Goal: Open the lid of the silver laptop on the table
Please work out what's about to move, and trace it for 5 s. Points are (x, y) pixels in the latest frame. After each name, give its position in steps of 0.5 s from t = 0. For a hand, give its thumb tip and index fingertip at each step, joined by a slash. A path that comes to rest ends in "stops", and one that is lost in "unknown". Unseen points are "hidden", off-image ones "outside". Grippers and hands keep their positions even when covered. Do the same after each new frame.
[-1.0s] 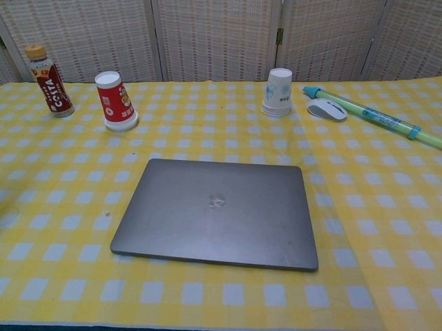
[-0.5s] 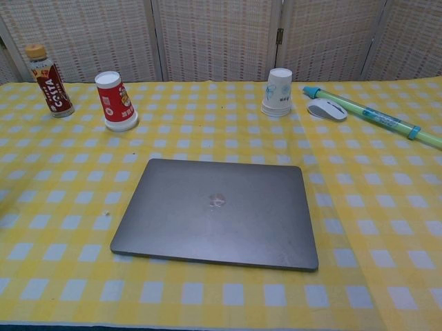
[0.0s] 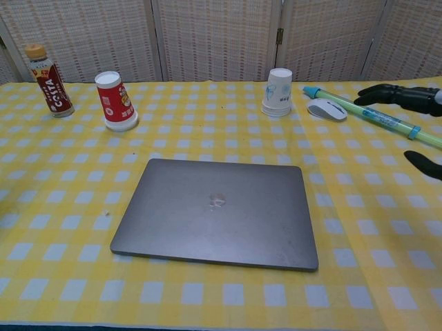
silver laptop: (218, 211) (218, 211) (218, 211) (218, 211) (218, 210) (218, 205) (219, 200) (219, 193) (220, 188) (221, 184) (222, 182)
left robot hand: outside outside outside outside outside outside outside (0, 186)/(5, 105) (17, 226)/(54, 138) (69, 235)/(116, 170) (118, 198)/(156, 176)
right robot hand: (404, 153)/(354, 103) (284, 233)/(234, 166) (227, 257)/(180, 194) (204, 267)/(157, 207) (200, 265)/(155, 206) (199, 257)/(155, 201) (196, 242)/(155, 195) (197, 218)/(156, 178) (199, 194)/(157, 157) (201, 181)/(158, 146) (203, 177)/(159, 144)

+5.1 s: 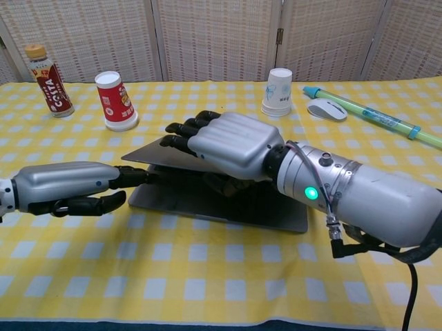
silver laptop: (222, 181) (222, 180) (225, 175) (230, 167) (234, 157) (236, 146) (238, 137) (239, 132) stops
left robot hand: (125, 193)/(161, 177) (133, 200)/(171, 190) (135, 203)/(174, 198) (134, 204)/(174, 200) (136, 204)/(176, 201) (138, 204)/(178, 201) (139, 204)/(180, 201) (139, 204)/(180, 201) (139, 203)/(179, 200) (131, 189)/(173, 184) (100, 153)/(140, 142)
right robot hand: (203, 177)/(160, 144) (200, 172)/(157, 140) (207, 156)/(165, 123) (221, 128)/(182, 93) (235, 107)/(199, 72) (247, 86)/(215, 52) (264, 66)/(234, 38) (278, 55)/(250, 28) (288, 48)/(264, 20) (292, 35)/(272, 9) (335, 22)/(315, 0)

